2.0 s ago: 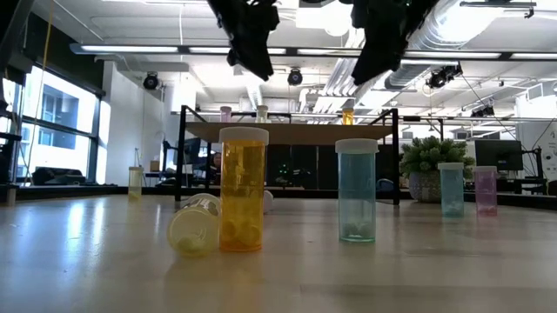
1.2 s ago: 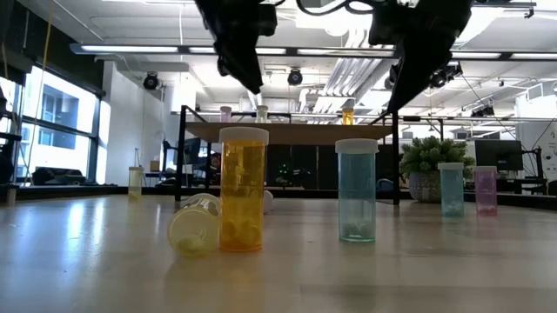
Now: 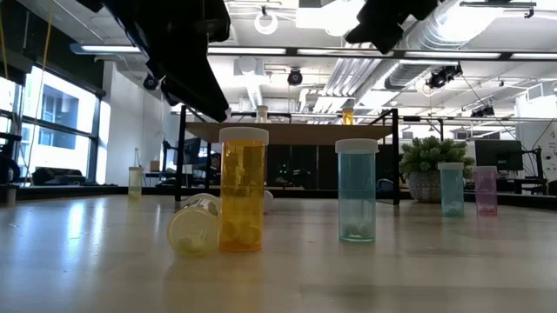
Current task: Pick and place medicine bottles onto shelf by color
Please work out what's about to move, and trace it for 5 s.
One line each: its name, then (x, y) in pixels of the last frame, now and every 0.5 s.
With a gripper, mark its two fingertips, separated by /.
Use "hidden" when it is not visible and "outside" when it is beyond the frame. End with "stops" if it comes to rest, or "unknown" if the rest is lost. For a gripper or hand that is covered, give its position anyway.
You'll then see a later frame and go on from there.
blue medicine bottle: (357, 190) (357, 190) (357, 190) (357, 190) (357, 190) (356, 185) (341, 143) (301, 66) (303, 61) (310, 83) (309, 110)
robot's left gripper: (223, 118)/(224, 110) (230, 105)/(230, 89) (219, 86)/(215, 63) (215, 81)/(211, 57) (215, 82)/(210, 57) (218, 84)/(215, 61) (218, 83)/(214, 61) (228, 86)/(224, 71) (226, 90)/(221, 76) (240, 99)/(238, 97) (244, 107)/(245, 104)
robot's right gripper: (354, 22)/(345, 40) outside/(333, 13) outside/(337, 32) (376, 84)/(330, 105) (376, 154)/(332, 161) (360, 162)/(341, 164) (336, 98)/(323, 104) (300, 48)/(300, 53) (306, 42)/(309, 44) (304, 79)/(308, 80) (305, 101)/(309, 102)

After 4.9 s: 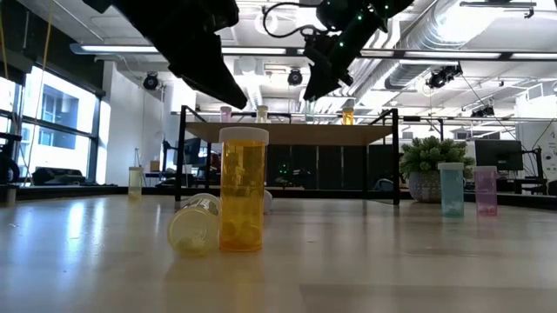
robot's left gripper: (244, 106)/(244, 103) (245, 109)/(247, 106) (244, 110)/(245, 107) (244, 110)/(245, 107) (245, 109)/(245, 108) (241, 113)/(241, 112) (226, 125)/(225, 123) (201, 134)/(198, 129) (99, 137)/(81, 127) outside outside
robot's right gripper: (305, 100)/(309, 102) (304, 111)/(308, 113) (303, 113)/(307, 114) (302, 113)/(309, 115) (296, 94)/(303, 97) (310, 81)/(315, 85) (333, 89)/(334, 94) (359, 93)/(362, 101) (363, 87)/(367, 97) (355, 66)/(358, 79) (347, 64)/(351, 76)

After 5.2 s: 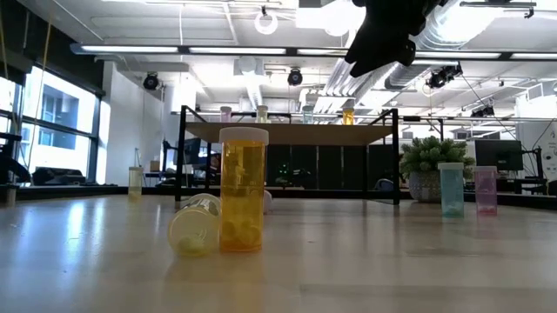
orange medicine bottle: hidden hidden hidden hidden hidden hidden hidden (44, 79) (122, 80) (186, 89) (205, 102)
robot's left gripper: outside outside outside outside outside outside outside outside (147, 97)/(139, 88) (204, 116)/(200, 111) (215, 124)/(214, 121)
robot's right gripper: (347, 64)/(351, 76) (347, 64)/(351, 76) (343, 59)/(347, 73) (341, 58)/(346, 71) (339, 55)/(344, 69) (339, 55)/(344, 69) (325, 34)/(329, 51) (316, 5)/(315, 25) outside/(303, 6) (264, 22)/(264, 39) (230, 57)/(235, 69)

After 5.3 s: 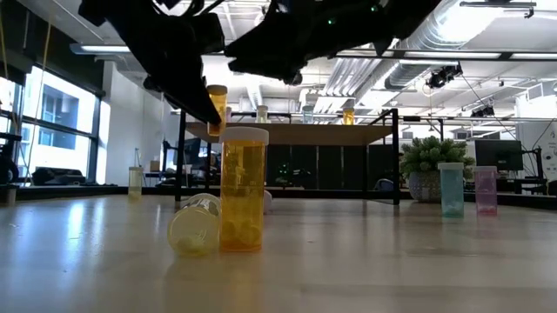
orange medicine bottle: (217, 110) (235, 93) (242, 89) (244, 88) (244, 88) (244, 91) (255, 86) (286, 61) (339, 55) (357, 84) (353, 104)
robot's left gripper: (219, 126)/(218, 123) (239, 109)/(239, 106) (246, 102)/(247, 99) (247, 101)/(248, 97) (247, 101)/(248, 98) (246, 103)/(247, 98) stops
robot's right gripper: (225, 55)/(229, 68) (228, 63)/(231, 76) (229, 62)/(231, 76) (229, 64)/(230, 72) (230, 66)/(231, 74) (230, 67)/(231, 75) (238, 72)/(241, 79) (274, 44)/(277, 50) (331, 37)/(333, 40) (353, 76)/(357, 79) (341, 92)/(346, 95)

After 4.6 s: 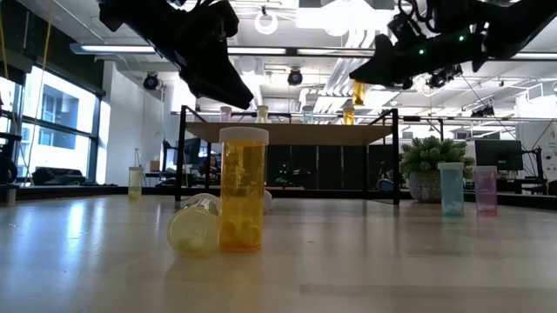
orange medicine bottle: (359, 90) (352, 107) (354, 111) stops
robot's right gripper: (348, 78)/(352, 81) (341, 95)/(346, 97) (343, 100)/(347, 102) (344, 104)/(349, 105) (344, 104)/(350, 107) (343, 103)/(350, 106) (342, 96)/(349, 99) (351, 77)/(357, 81) (368, 68)/(371, 76) (406, 90)/(405, 103) (456, 98)/(450, 112)

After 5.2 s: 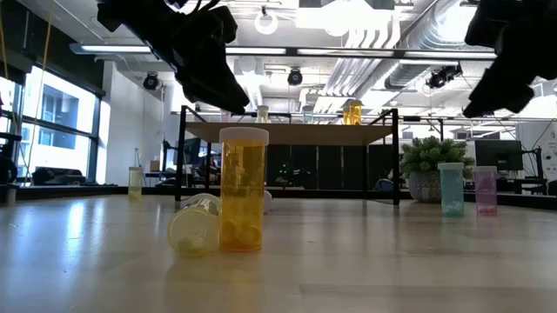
blue medicine bottle: (452, 190) (452, 190) (452, 190) (452, 190) (451, 190) (446, 189) (429, 182) (397, 162) (343, 122) (313, 100) (305, 96)
robot's right gripper: (470, 104)/(465, 117) (494, 145)/(490, 153) (481, 176)/(479, 179) (466, 197)/(469, 196) (451, 207)/(457, 206) (436, 204)/(441, 202) (431, 202)/(435, 202) (379, 178)/(383, 179) (321, 126)/(325, 128) (302, 108)/(308, 110) (297, 98)/(303, 101)

